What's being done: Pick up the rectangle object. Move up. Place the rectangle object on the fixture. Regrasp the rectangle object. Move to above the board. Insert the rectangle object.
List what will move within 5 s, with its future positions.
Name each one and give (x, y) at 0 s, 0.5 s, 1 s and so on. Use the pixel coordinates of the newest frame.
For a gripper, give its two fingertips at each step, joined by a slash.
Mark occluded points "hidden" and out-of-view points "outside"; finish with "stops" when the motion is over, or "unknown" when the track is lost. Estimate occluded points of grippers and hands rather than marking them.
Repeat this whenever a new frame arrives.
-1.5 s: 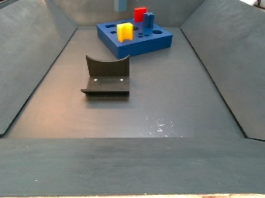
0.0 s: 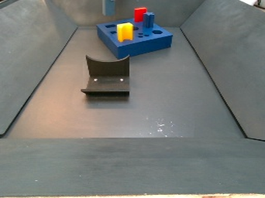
light blue rectangular block: (108, 6) (109, 6) (109, 8) (110, 10) (111, 12) (111, 13) (108, 13) (109, 13) (110, 15) (112, 18) (113, 25)
gripper: outside outside/(112, 0) (109, 1)/(113, 4) (109, 2)/(113, 5) (111, 5)/(114, 9) (113, 7)/(116, 10) (108, 8)/(111, 11) (110, 8)/(113, 11) (111, 12)/(115, 15) (113, 14)/(115, 17) (113, 22)/(116, 25)

